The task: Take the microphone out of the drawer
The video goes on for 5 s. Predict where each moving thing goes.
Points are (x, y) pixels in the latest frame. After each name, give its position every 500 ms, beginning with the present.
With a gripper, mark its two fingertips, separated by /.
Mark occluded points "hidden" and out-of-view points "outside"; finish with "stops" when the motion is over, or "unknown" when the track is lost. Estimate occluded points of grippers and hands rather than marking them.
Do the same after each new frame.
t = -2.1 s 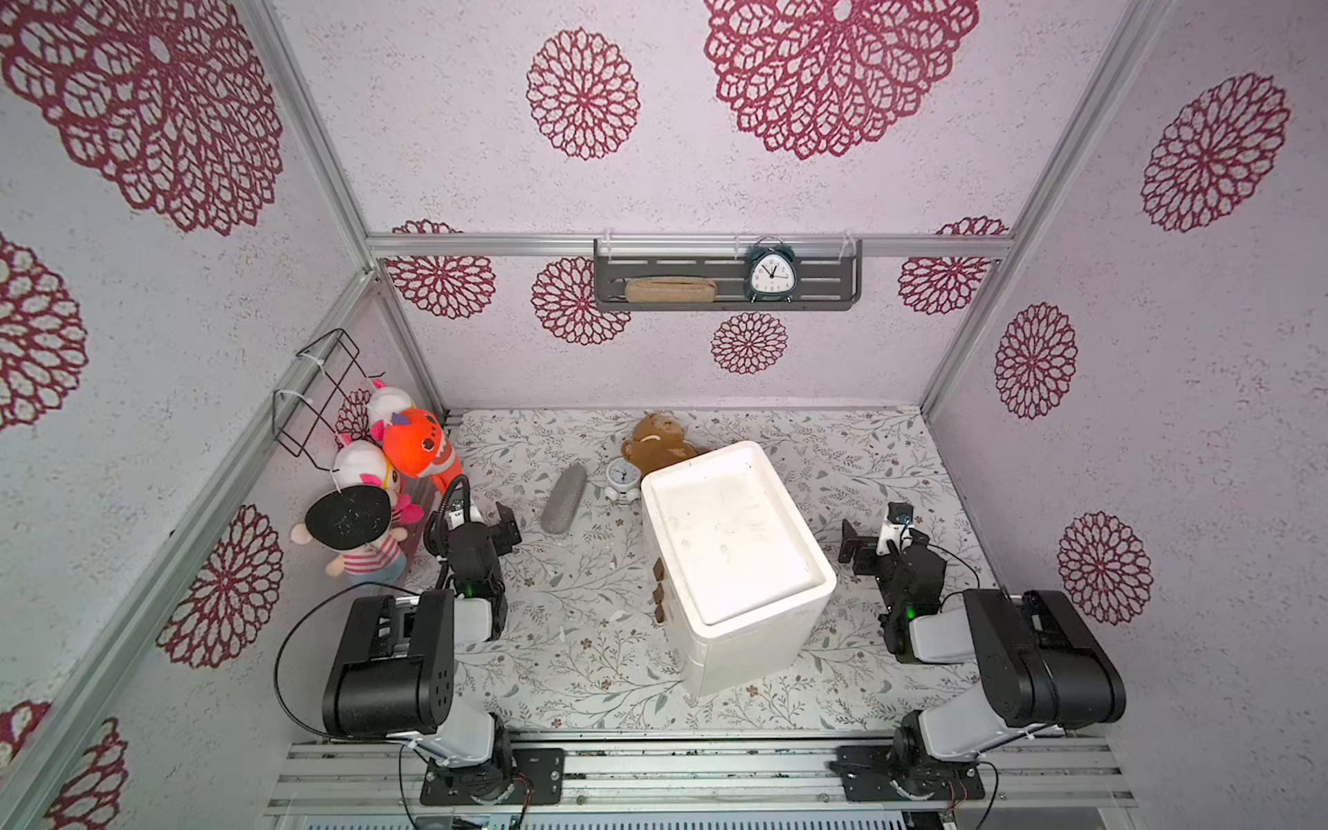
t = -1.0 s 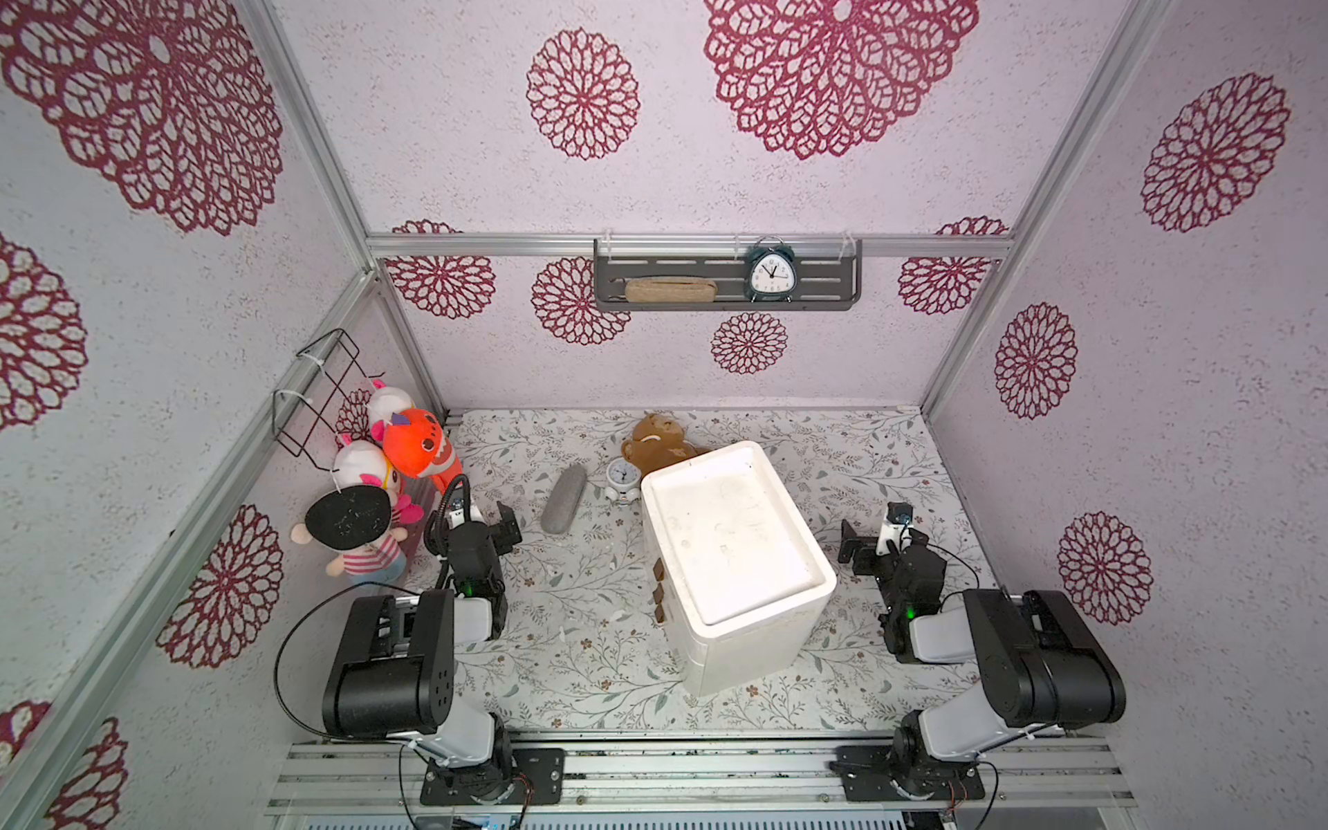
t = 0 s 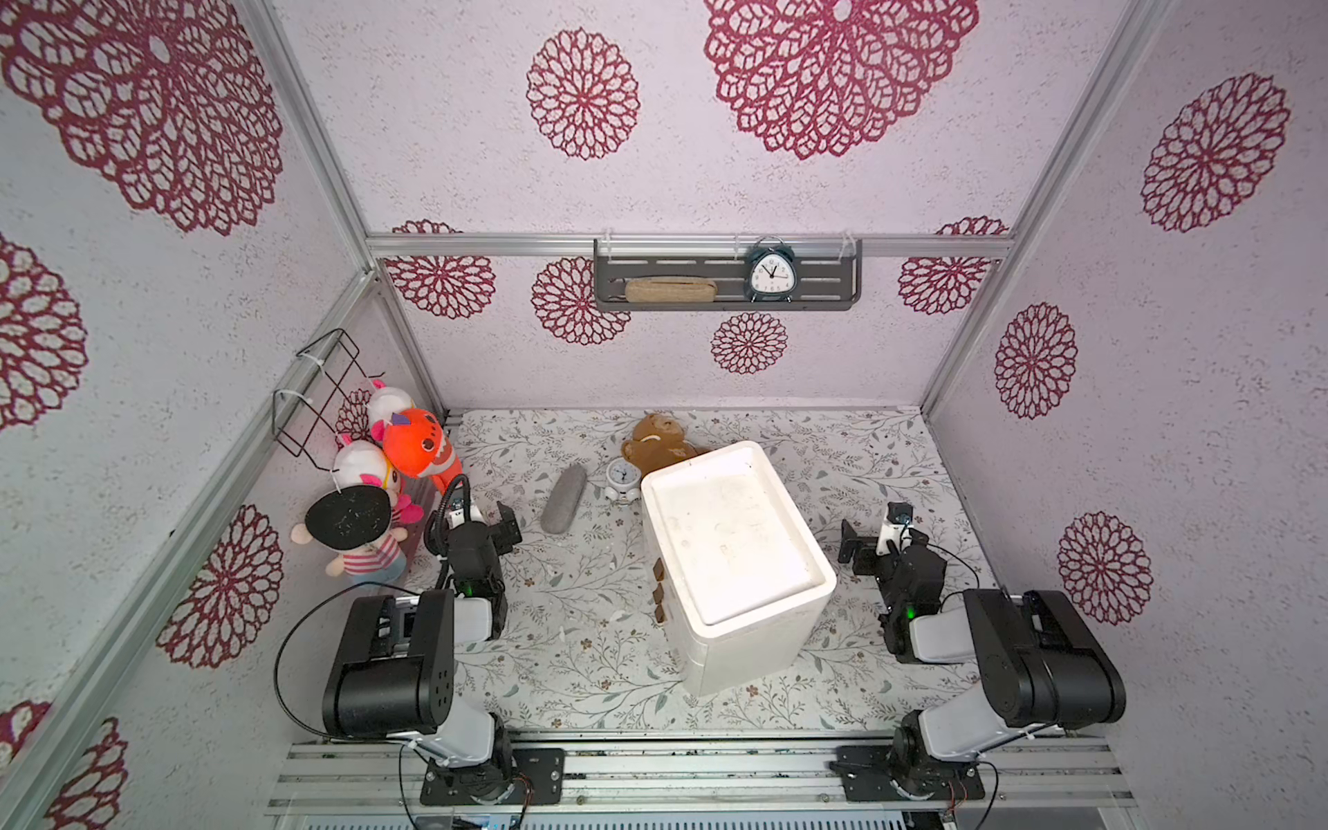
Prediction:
robot's left gripper: (445, 522)/(496, 506) (445, 522)/(496, 506) (445, 522)/(496, 506) (445, 522)/(496, 506) (445, 522)/(496, 506) (440, 507)/(492, 487) (463, 499)/(518, 481) (492, 518)/(547, 498) (496, 524)/(550, 503) (504, 523)/(557, 504) (523, 518)/(575, 502)
robot's right gripper: (846, 520)/(897, 521) (846, 520)/(896, 521) (846, 520)/(896, 521) (846, 520)/(896, 521) (846, 520)/(898, 522) (851, 484)/(902, 488) (859, 441)/(914, 451) (791, 435)/(844, 430) (744, 505)/(787, 491) (774, 510)/(791, 504) (784, 501)/(792, 499)

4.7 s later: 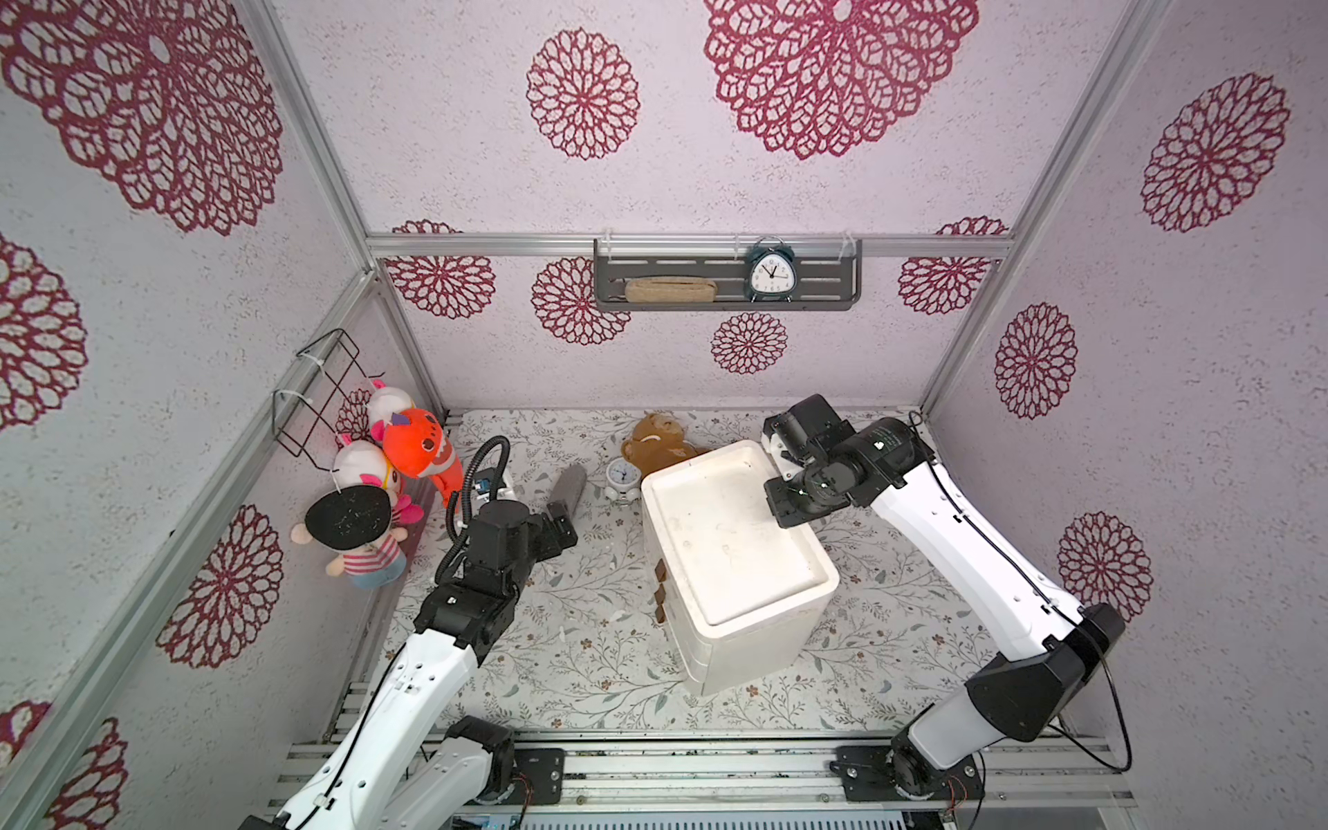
white plastic drawer cabinet: (739, 564) (753, 548) (766, 531) (770, 520) (772, 518) (775, 516) (776, 515) (776, 515) (776, 515) (792, 520) (815, 523)
white drawer with brown handle: (735, 550) (749, 531) (763, 513) (768, 501) (770, 499) (773, 497) (774, 496) (774, 496) (774, 496) (771, 508) (764, 516)
robot's left gripper: (512, 521)/(564, 504) (537, 506)/(587, 493) (610, 490)/(648, 483) (661, 499)/(685, 494) (685, 517)/(702, 514) (703, 516)/(709, 513) (707, 515)/(710, 513) (712, 525)/(716, 524) (715, 529)/(716, 529) (703, 532)/(705, 532) (698, 538)/(700, 539)
robot's right gripper: (780, 507)/(788, 504) (796, 490)/(804, 487) (810, 461)/(818, 459) (809, 454)/(816, 451) (808, 453)/(815, 450) (810, 452)/(817, 449) (810, 452)/(817, 449) (811, 452)/(818, 449) (812, 451)/(819, 449) (822, 458)/(829, 456) (866, 468)/(874, 466)

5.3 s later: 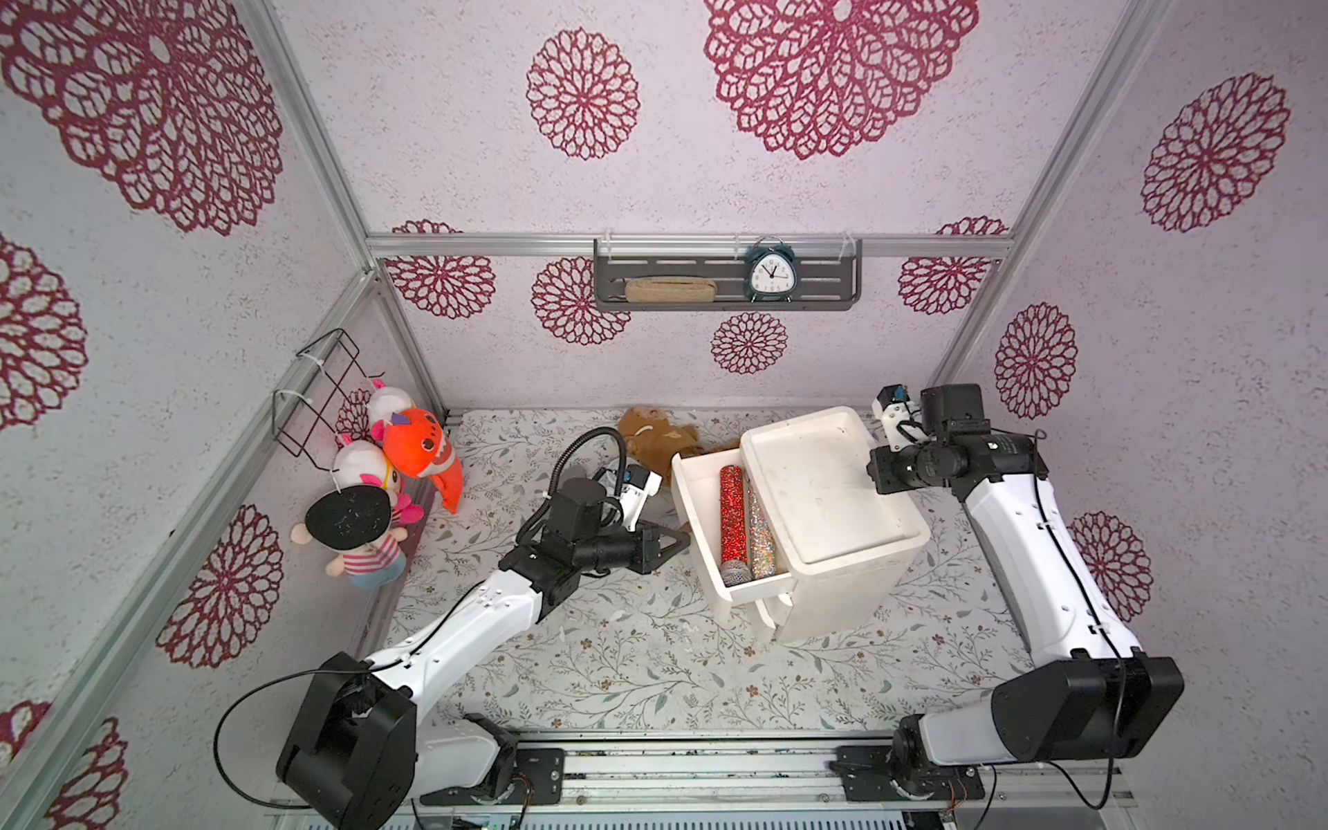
robot's left gripper: (686, 539)/(688, 540) (663, 529)/(684, 534) (653, 479)/(698, 486) (668, 466)/(722, 470) (672, 478)/(730, 484) (691, 495)/(731, 501) (705, 503)/(735, 507) (714, 506)/(740, 510) stops

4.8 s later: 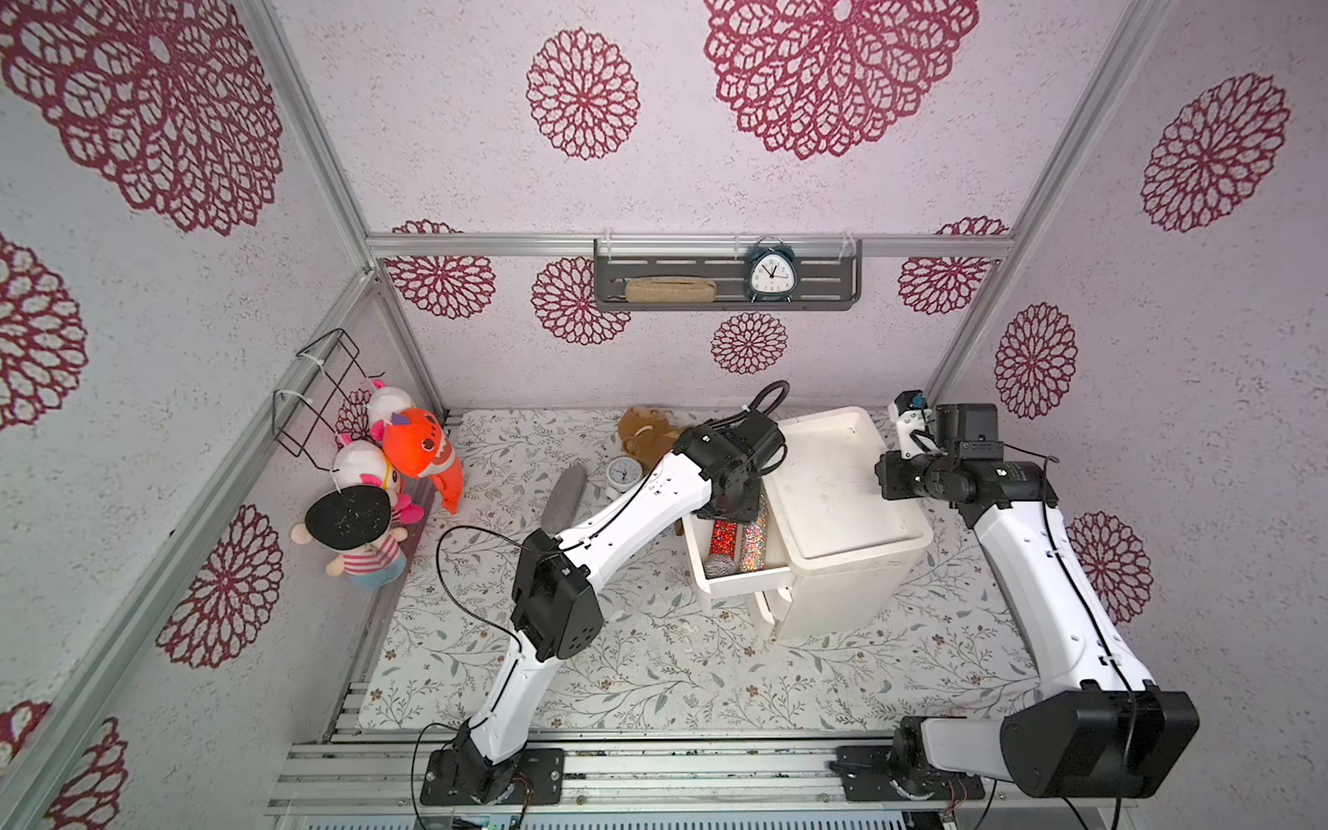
red glitter microphone: (726, 521) (724, 505) (704, 486) (633, 498) (577, 569) (569, 608) (551, 620) (542, 620) (552, 614) stops
robot's left gripper: (716, 508)/(739, 511) (721, 479)/(745, 482) (707, 450)/(732, 453) (626, 480)/(650, 482) (562, 550)/(585, 547) (552, 594)/(573, 588) (530, 613)/(550, 604) (521, 617)/(548, 604) (513, 615)/(555, 595) (516, 596)/(566, 573) (539, 512)/(592, 496)

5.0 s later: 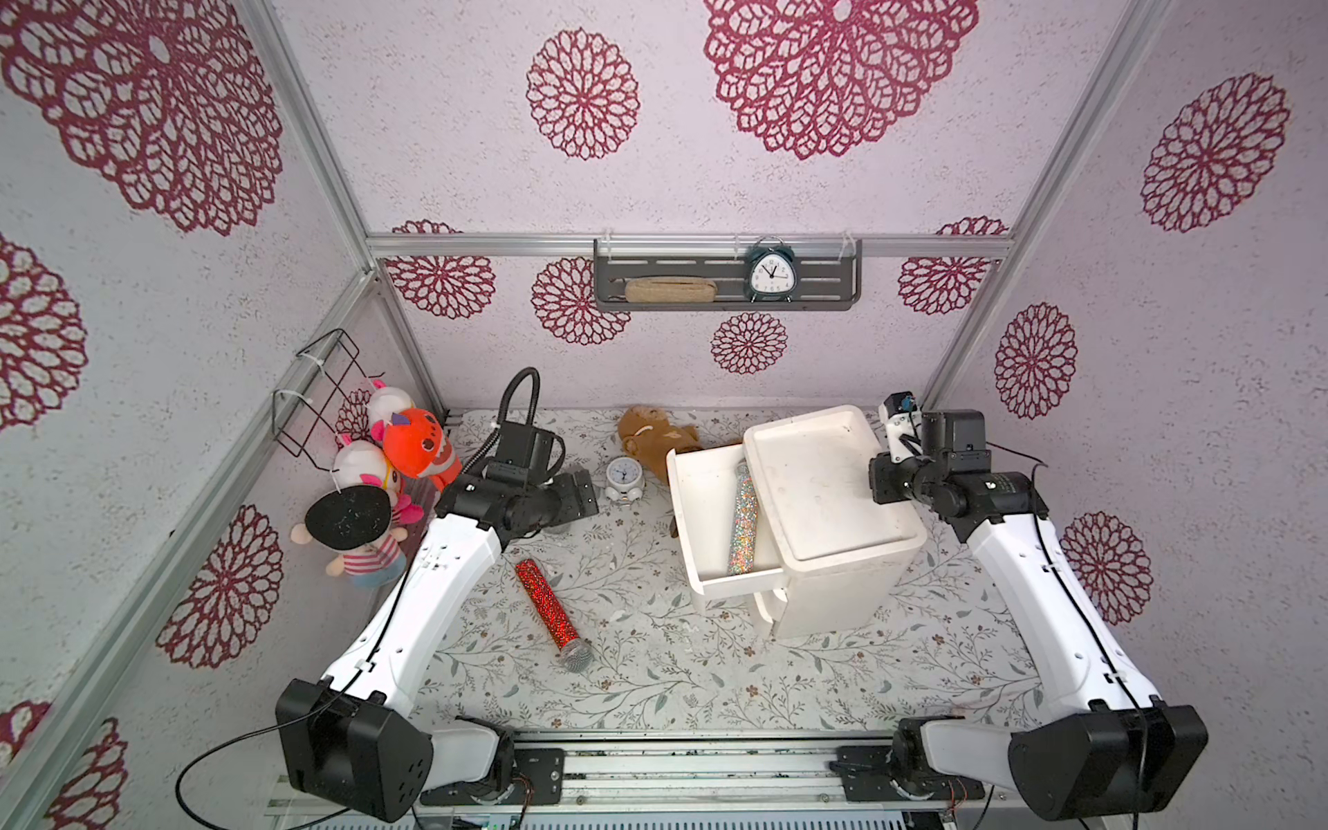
silver multicolour glitter microphone: (745, 517) (740, 517) (732, 518) (722, 520) (718, 521) (720, 522) (721, 522) (717, 521) (708, 518) (705, 512) (715, 491)
robot's left gripper: (539, 512)/(592, 496) (619, 486)/(670, 482) (679, 483)/(731, 488) (694, 494)/(733, 501) (701, 503)/(733, 511) (709, 506)/(734, 514) (715, 501)/(738, 507) (709, 503)/(731, 505) (697, 503)/(719, 501) (696, 495)/(717, 491) (707, 467)/(727, 464)

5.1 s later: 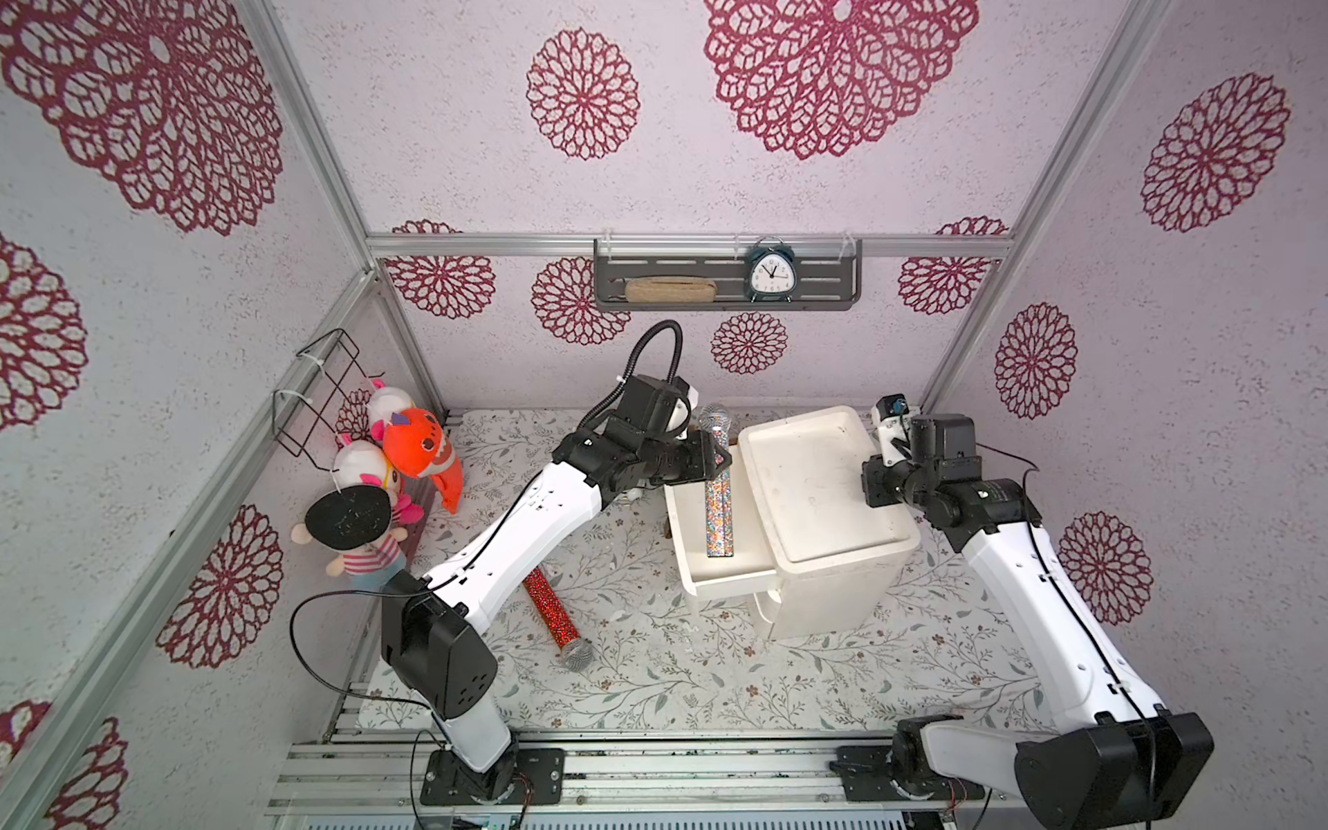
silver multicolour glitter microphone: (718, 486) (710, 463) (670, 463) (625, 517) (588, 590) (561, 633) (543, 652) (536, 652) stops
robot's left gripper: (709, 462)/(728, 458) (706, 441)/(725, 438) (659, 440)/(678, 437) (612, 495)/(632, 492) (581, 564)/(601, 558) (536, 610)/(558, 599) (516, 640)/(537, 625) (509, 651)/(528, 635) (502, 644)/(520, 627) stops

